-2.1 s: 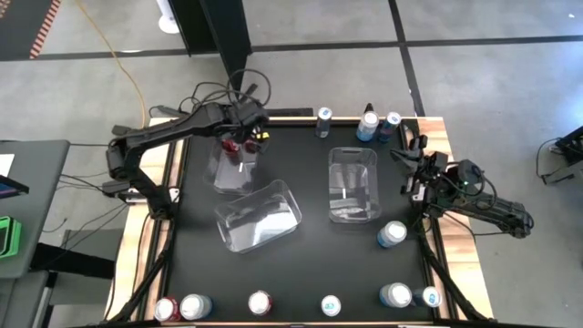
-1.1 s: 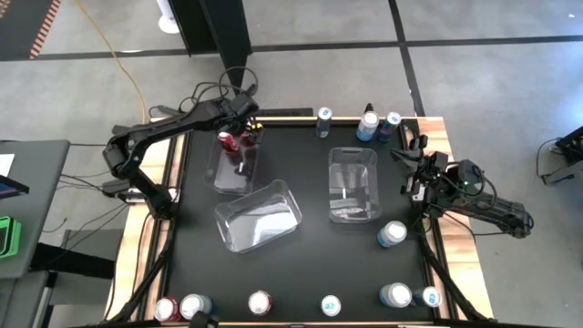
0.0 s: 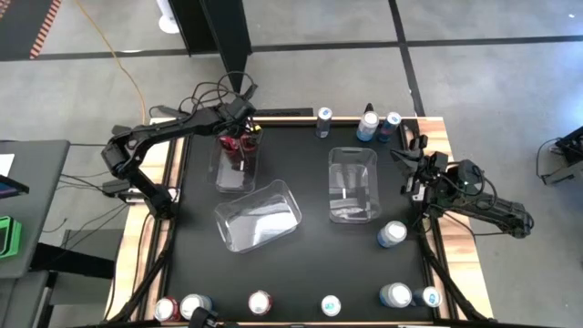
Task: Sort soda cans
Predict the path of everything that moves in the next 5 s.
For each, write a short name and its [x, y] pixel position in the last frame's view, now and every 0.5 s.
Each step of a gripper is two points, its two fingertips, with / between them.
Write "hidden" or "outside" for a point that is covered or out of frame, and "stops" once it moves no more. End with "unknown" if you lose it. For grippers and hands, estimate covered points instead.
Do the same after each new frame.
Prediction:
robot's left gripper: [240, 126]/[255, 133] [240, 127]/[256, 134] [239, 127]/[256, 133] [241, 116]/[258, 124] [260, 126]/[275, 139] [277, 150]/[291, 168] [267, 152]/[281, 168] [248, 139]/[264, 153] [245, 135]/[261, 149] [248, 131]/[265, 147] [249, 130]/[265, 146]
robot's right gripper: [390, 152]/[391, 149] [390, 152]/[391, 149] [390, 152]/[391, 149] [390, 152]/[391, 149] [389, 152]/[390, 149] [383, 146]/[384, 143] [368, 126]/[373, 121] [350, 122]/[359, 112] [363, 118]/[372, 109] [363, 117]/[372, 108] [363, 114]/[376, 99]

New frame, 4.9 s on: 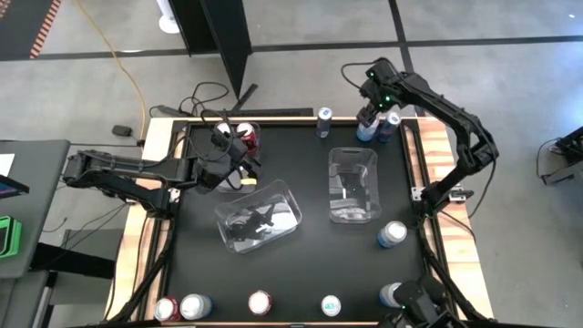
blue and white can: [367, 127] [367, 127] [367, 127] [367, 127] [367, 127] [367, 127] [367, 127] [367, 125] [362, 125] [350, 139] [341, 157]
robot's left gripper: [249, 130]/[265, 146] [249, 130]/[265, 147] [253, 140]/[265, 159] stops
robot's right gripper: [362, 115]/[375, 102] [363, 108]/[374, 94] [365, 115]/[378, 98] [365, 120]/[378, 105] [362, 128]/[374, 114] [362, 132]/[373, 119] [364, 132]/[373, 121] [365, 128]/[375, 116] [363, 127]/[372, 113] [353, 144]/[359, 127] [345, 166]/[347, 147]

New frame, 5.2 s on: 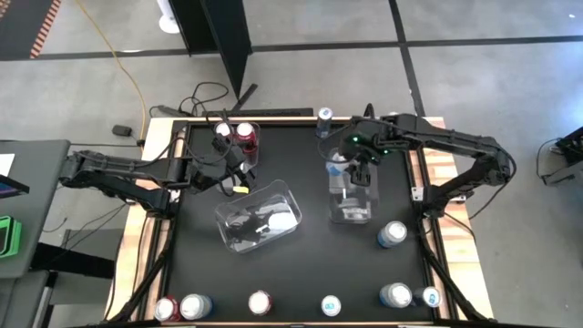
blue and white can: [339, 162] [328, 168] [309, 179] [290, 190] [274, 198] [273, 198] [275, 200] [277, 200] [283, 195] [286, 191] [286, 190]
clear plastic bin: [258, 217] [258, 217] [258, 217] [258, 217] [258, 217] [258, 217] [258, 217] [260, 216] [267, 211] stops
robot's left gripper: [251, 142]/[264, 160] [251, 142]/[264, 160] [251, 142]/[264, 160] [245, 138]/[260, 156] [226, 140]/[242, 157] [227, 143]/[242, 160] stops
robot's right gripper: [344, 170]/[345, 151] [335, 176]/[335, 156] [322, 184]/[320, 163] [298, 202]/[291, 182] [282, 207]/[273, 189] [279, 204]/[270, 186] [279, 205]/[270, 189] [283, 204]/[274, 188] [292, 201]/[285, 185] [291, 196]/[285, 179] [290, 196]/[284, 177]

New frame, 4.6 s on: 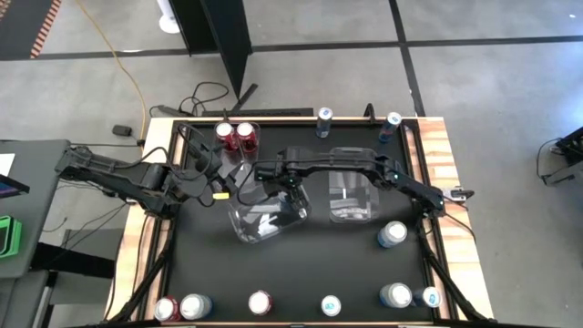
robot's right gripper: [291, 196]/[285, 179] [290, 196]/[283, 176] [291, 196]/[284, 176] [290, 191]/[283, 170] [290, 189]/[282, 168] [291, 175]/[285, 151] [312, 115]/[319, 96] [317, 116]/[326, 102] [317, 123]/[326, 109] [316, 124]/[324, 111] [318, 123]/[324, 114]

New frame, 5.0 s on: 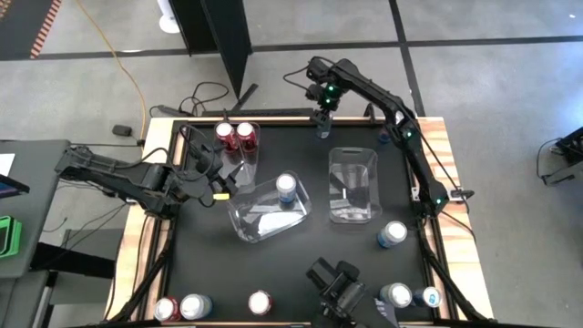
slim silver and blue can: [323, 123] [321, 127] [323, 134] [327, 143] [331, 151] [336, 162] stops
robot's right gripper: [318, 123]/[324, 114] [316, 125]/[321, 117] [317, 121]/[322, 111] [328, 125]/[333, 113] [323, 149]/[328, 136] [338, 157]/[344, 145] [335, 163]/[341, 152] [330, 166]/[336, 156] [329, 166]/[335, 154] [328, 169]/[336, 153] [326, 165]/[335, 148]

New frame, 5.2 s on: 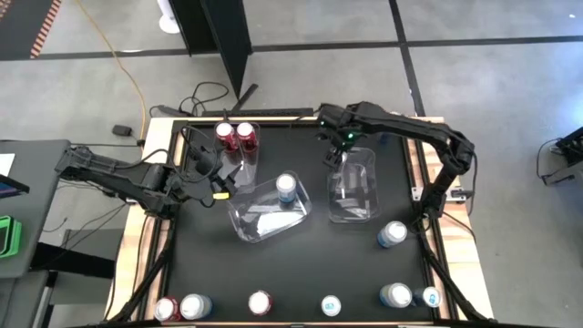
robot's right gripper: [328, 159]/[337, 143] [358, 126]/[375, 117] [383, 113]/[402, 109] [381, 113]/[400, 109] [380, 121]/[398, 117] [378, 122]/[397, 118] [377, 121]/[395, 117] [383, 119]/[403, 115] stops

